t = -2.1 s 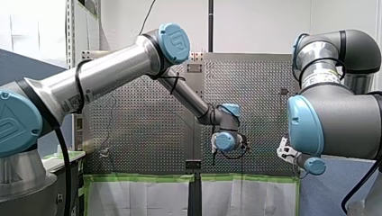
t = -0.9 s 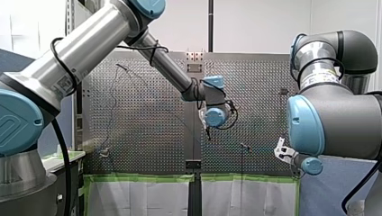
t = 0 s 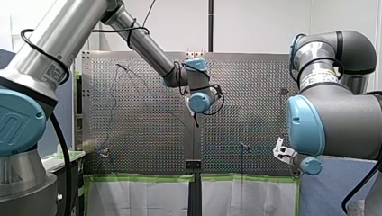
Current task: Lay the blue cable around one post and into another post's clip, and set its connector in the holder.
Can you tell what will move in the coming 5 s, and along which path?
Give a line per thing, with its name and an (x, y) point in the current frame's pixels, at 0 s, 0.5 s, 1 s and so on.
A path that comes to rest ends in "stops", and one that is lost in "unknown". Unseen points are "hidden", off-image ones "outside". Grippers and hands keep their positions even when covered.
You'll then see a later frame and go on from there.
blue cable with connector: (184, 121) (184, 121) (184, 121) (184, 121) (184, 121) (183, 120) (182, 118) (180, 116) (180, 112) (181, 110) (182, 110)
robot's left gripper: (218, 91) (209, 86) (196, 79) (185, 93) (175, 119) (168, 139) (158, 149) (155, 153) stops
robot's right gripper: (284, 152) (283, 152) (281, 153) (281, 153) (281, 153) (287, 149) (282, 134) (269, 115) (261, 102) (264, 100) (266, 92)

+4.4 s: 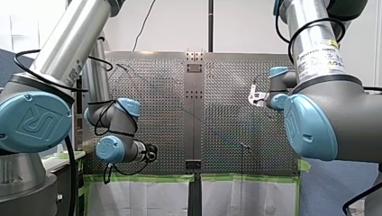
robot's right gripper: (263, 100) (266, 95) (267, 89) (269, 82) (271, 81) (276, 86) (283, 89) (287, 89) (286, 92) (289, 91) (286, 93)

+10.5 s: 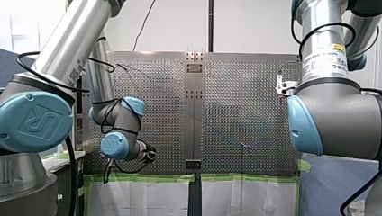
robot's left gripper: (153, 156) (153, 156) (153, 156) (153, 156) (153, 156) (152, 156) (153, 157) (153, 157) (154, 156) (160, 145) (158, 141)
robot's right gripper: (284, 91) (286, 91) (289, 91) (295, 92) (301, 95) (304, 101) (293, 106) (278, 103) (259, 102) (242, 102) (224, 110)

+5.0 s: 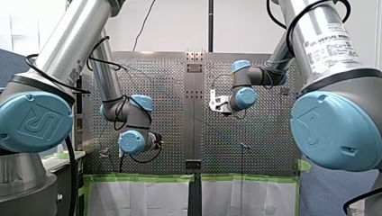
robot's left gripper: (158, 141) (157, 136) (155, 134) (152, 134) stops
robot's right gripper: (224, 110) (218, 117) (212, 119) (209, 130) stops

